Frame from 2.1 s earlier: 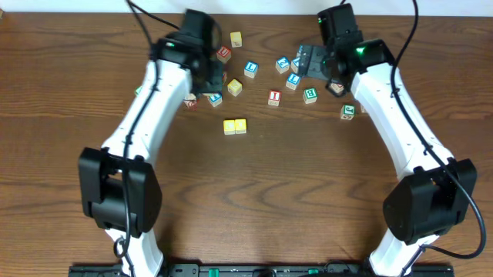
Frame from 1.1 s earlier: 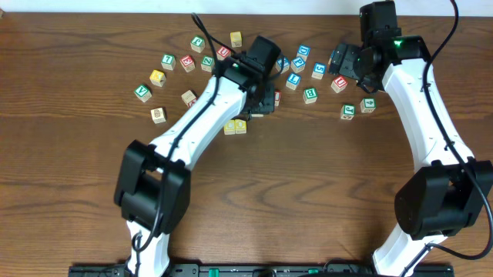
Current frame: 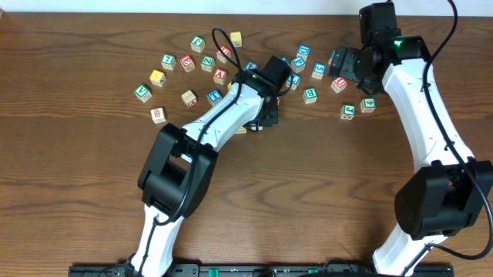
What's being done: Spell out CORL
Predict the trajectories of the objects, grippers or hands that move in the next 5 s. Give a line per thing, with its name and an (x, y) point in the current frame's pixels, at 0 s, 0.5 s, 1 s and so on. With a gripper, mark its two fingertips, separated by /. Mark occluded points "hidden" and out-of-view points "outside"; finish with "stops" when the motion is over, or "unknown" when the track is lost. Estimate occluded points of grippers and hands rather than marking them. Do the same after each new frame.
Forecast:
robot's left gripper: (253, 117)/(262, 118) (252, 119)/(261, 120) (252, 119)/(262, 120) (250, 121)/(262, 122) (248, 124)/(260, 125) (247, 117)/(260, 118) (240, 95)/(256, 97) (202, 81)/(220, 82) (180, 77)/(198, 77) (168, 75)/(186, 74) (168, 76)/(186, 76)
robot's right gripper: (336, 68)/(373, 80) (336, 69)/(373, 81) (336, 69)/(373, 81) (336, 69)/(373, 81) (336, 69)/(373, 81) (336, 69)/(373, 81) (335, 69)/(372, 81) (323, 71)/(360, 80) (301, 65)/(338, 70) (283, 41)/(320, 43) (275, 44)/(310, 46)

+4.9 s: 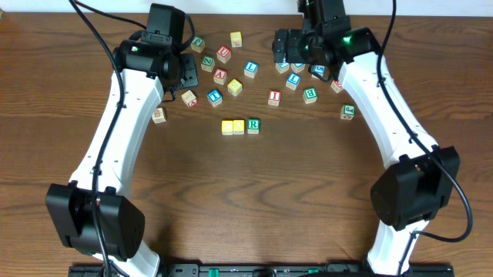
robot's right gripper: (274, 46)/(310, 47) (259, 36)/(290, 41) (238, 54)/(264, 56) (241, 57)/(263, 59) (245, 58)/(261, 60) (243, 61)/(259, 63) (247, 66)/(259, 67) (254, 67)/(268, 68) (249, 59)/(264, 58) (251, 63)/(266, 62) (251, 62)/(267, 62)

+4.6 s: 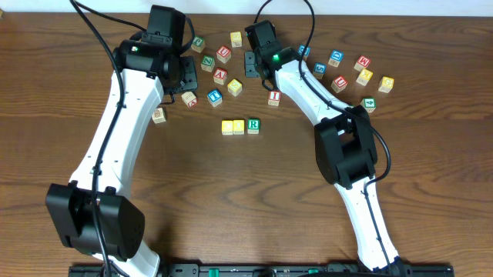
blue L block: hidden hidden hidden hidden hidden hidden hidden hidden (277, 116) (269, 127) (270, 128)
robot's right gripper: (251, 63)/(267, 62) (251, 62)/(267, 61) (253, 63)/(265, 63) (254, 64)/(265, 64) (255, 66)/(265, 66) (257, 66)/(263, 66) (262, 44)/(269, 44) (282, 76)/(290, 75) (269, 119)/(276, 118) (264, 126)/(271, 126) (264, 122)/(272, 122)

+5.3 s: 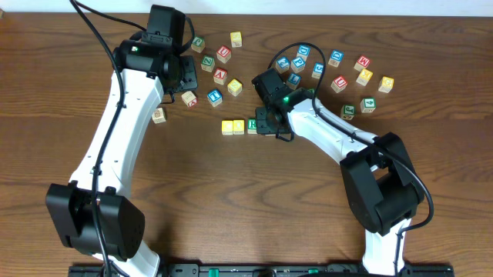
robot's right gripper: (264, 125)/(274, 125) (262, 126)/(275, 126) (269, 111)/(283, 111) (277, 130)/(281, 130) (275, 130)/(279, 130) (270, 126)/(275, 126) (280, 123)/(284, 123) (281, 134)/(285, 134) (273, 134)/(279, 134) (271, 133)/(274, 133) (285, 122)/(290, 122)

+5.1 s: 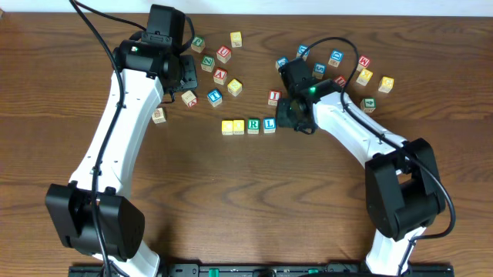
blue L block: (269, 125) (267, 126) (264, 126) (261, 126) stops
robot's left gripper: (167, 78)/(185, 78) (167, 78)/(185, 78) (167, 78)/(185, 78) (167, 78)/(185, 78) (167, 78)/(185, 78) (150, 74)/(168, 72) (138, 75)/(156, 72) stops
robot's right gripper: (284, 118)/(289, 119) (279, 122)/(284, 123) (271, 126)/(277, 127) (268, 125)/(274, 125) (268, 124)/(277, 125) (263, 106)/(275, 107) (247, 104)/(258, 104) (248, 109)/(256, 109) (244, 113)/(253, 113) stops

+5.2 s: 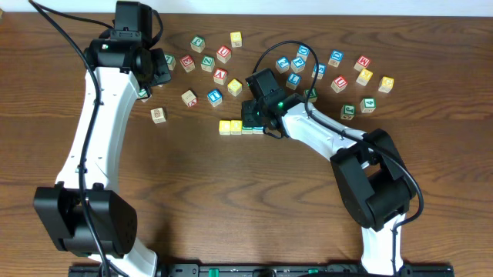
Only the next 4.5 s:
robot's left gripper: (138, 75)/(156, 73) (138, 75)/(156, 73) (138, 75)/(156, 73) (144, 77)/(161, 75) (167, 89)/(173, 88) (187, 105)/(189, 105) (197, 110)/(199, 110) (205, 117)/(206, 117) (215, 120)/(216, 120) (221, 121)/(222, 121)
robot's right gripper: (245, 115)/(254, 114) (244, 115)/(253, 114) (243, 113)/(252, 113) (264, 97)/(276, 98) (282, 117)/(292, 118) (287, 120)/(292, 121) (287, 120)/(293, 121) (287, 120)/(294, 121) (287, 120)/(295, 121) (277, 120)/(286, 121)

